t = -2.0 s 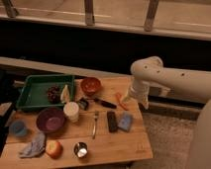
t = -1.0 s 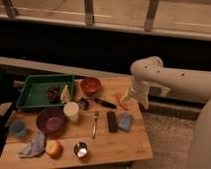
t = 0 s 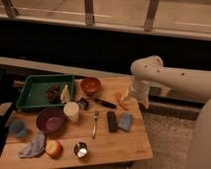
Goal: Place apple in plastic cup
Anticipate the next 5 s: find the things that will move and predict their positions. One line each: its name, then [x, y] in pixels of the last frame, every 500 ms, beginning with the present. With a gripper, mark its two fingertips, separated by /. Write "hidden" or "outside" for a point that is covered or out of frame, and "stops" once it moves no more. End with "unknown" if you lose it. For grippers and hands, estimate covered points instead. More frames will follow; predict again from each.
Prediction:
robot's right gripper: [124, 102]/[147, 107] [117, 101]/[140, 102] [92, 106]/[114, 102] [79, 114]/[102, 106] [75, 116]/[98, 107] [50, 133]/[73, 116] [36, 148]/[56, 126] [35, 149]/[55, 126] [40, 156]/[60, 136] [41, 160]/[62, 141] [47, 156]/[58, 146]

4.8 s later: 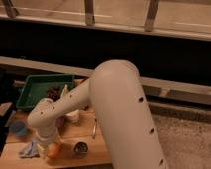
red-yellow apple: [54, 149] [53, 149] [53, 145] [55, 130] [48, 115] [34, 103] [32, 102] [23, 111] [15, 119] [14, 121] [15, 122]
robot's right gripper: [44, 158]/[59, 144] [52, 152]/[55, 149] [54, 147]/[55, 146] [56, 132]/[57, 130] [50, 116]/[51, 115] [37, 104]/[38, 103] [33, 102]/[34, 101] [26, 110]/[27, 108] [14, 120]/[15, 119] [10, 126]/[19, 116] [7, 129]/[21, 113]

